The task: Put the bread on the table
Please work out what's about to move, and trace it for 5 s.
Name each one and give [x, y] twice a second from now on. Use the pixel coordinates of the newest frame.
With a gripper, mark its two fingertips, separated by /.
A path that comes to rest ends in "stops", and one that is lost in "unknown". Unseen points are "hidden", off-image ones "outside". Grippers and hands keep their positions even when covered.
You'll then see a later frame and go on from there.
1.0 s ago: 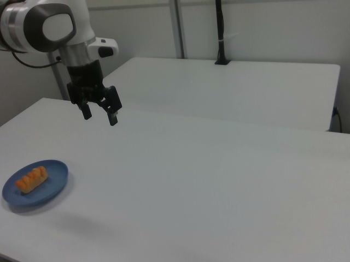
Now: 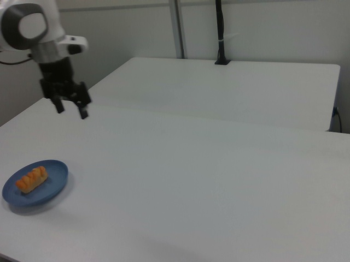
golden bread roll: [32, 180] [32, 180] [32, 180] [32, 180] [32, 180] [32, 180] [32, 178] [30, 164] [28, 150] [43, 143] [83, 145]
black two-finger gripper: [61, 112]/[85, 118] [38, 128]/[60, 134] [14, 143]/[34, 150] [6, 157]/[24, 165] [17, 170]/[33, 178] [24, 176]/[36, 183] [29, 178]/[36, 183] [26, 165]/[33, 169] [23, 151]/[30, 155] [38, 144]/[46, 148] [78, 146]/[86, 149]

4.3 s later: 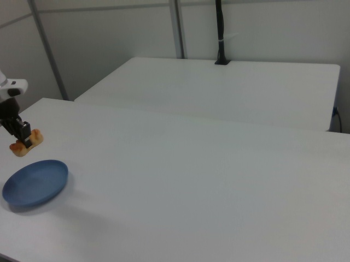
golden bread roll: [26, 142] [66, 144] [105, 146] [145, 151] [182, 186] [212, 218] [233, 245] [241, 255] stops
black two-finger gripper: [21, 144]/[28, 147] [61, 145]/[69, 149] [100, 147]/[109, 150] [140, 151]/[149, 155] [177, 187]/[187, 191] [206, 219]/[218, 224] [226, 247]/[243, 251] [221, 238]/[242, 242] [200, 206]/[226, 211] [179, 173]/[210, 179] [130, 144]/[159, 149]

